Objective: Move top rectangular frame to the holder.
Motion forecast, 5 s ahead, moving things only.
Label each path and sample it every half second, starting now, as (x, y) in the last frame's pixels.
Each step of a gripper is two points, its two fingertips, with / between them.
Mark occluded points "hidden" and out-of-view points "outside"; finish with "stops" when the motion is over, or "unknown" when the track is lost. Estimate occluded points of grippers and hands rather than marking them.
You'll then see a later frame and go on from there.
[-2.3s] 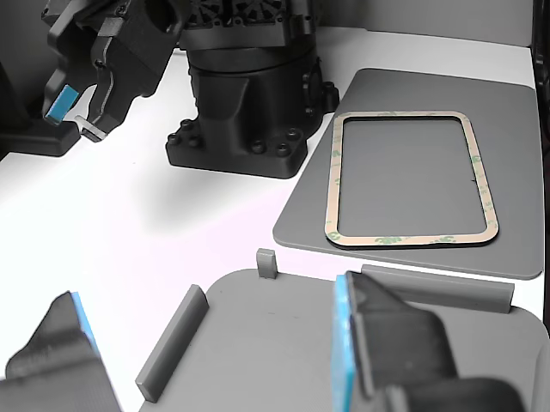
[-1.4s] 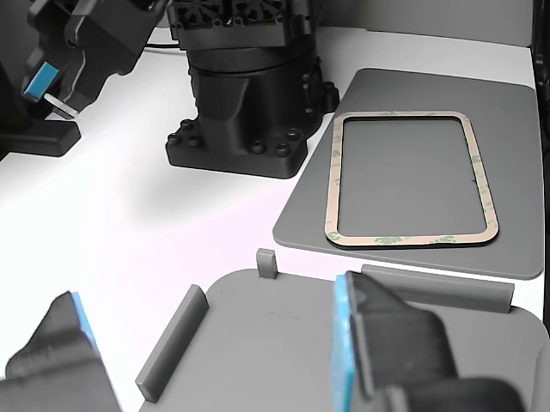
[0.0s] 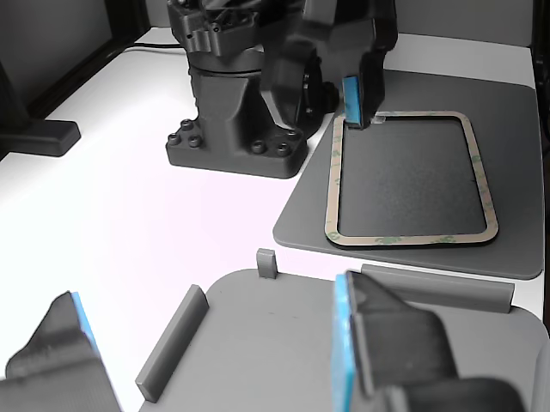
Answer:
rectangular frame with adhesive backing: (407, 177) (407, 177) (407, 177) (407, 177) (407, 177) (407, 177) (407, 177) (407, 177) (406, 167) (433, 155) (431, 187)
left gripper: (354, 127)/(287, 128) (416, 151)/(378, 163) (435, 175)/(413, 192) (442, 199)/(434, 220) (448, 219)/(450, 244) (447, 225)/(449, 249) (447, 231)/(449, 253) (448, 239)/(449, 251) (448, 229)/(449, 241) (429, 202)/(421, 211) (361, 212)/(356, 220)

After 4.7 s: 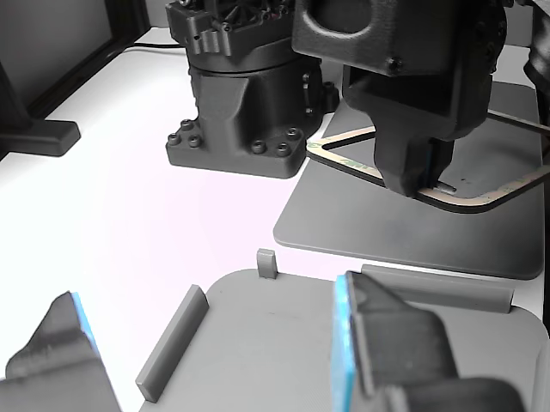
rectangular frame with adhesive backing: (447, 150) (420, 212) (393, 273) (371, 324) (366, 337) (361, 349) (359, 356) (358, 362) (358, 367) (358, 373) (358, 376)
left gripper: (418, 189)/(407, 197) (322, 227)/(321, 235) (226, 266)/(235, 274) (150, 301)/(167, 309) (150, 319)/(167, 328) (150, 338)/(168, 347) (150, 347)/(168, 357) (150, 354)/(168, 363) (127, 336)/(153, 353) (70, 283)/(115, 316) (25, 206)/(75, 243)

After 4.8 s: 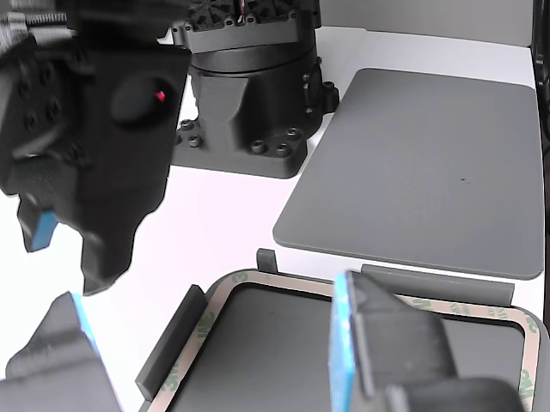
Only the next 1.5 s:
left gripper: (35, 251)/(93, 294) (10, 140)/(49, 168) (18, 105)/(53, 126) (48, 121)/(88, 139)

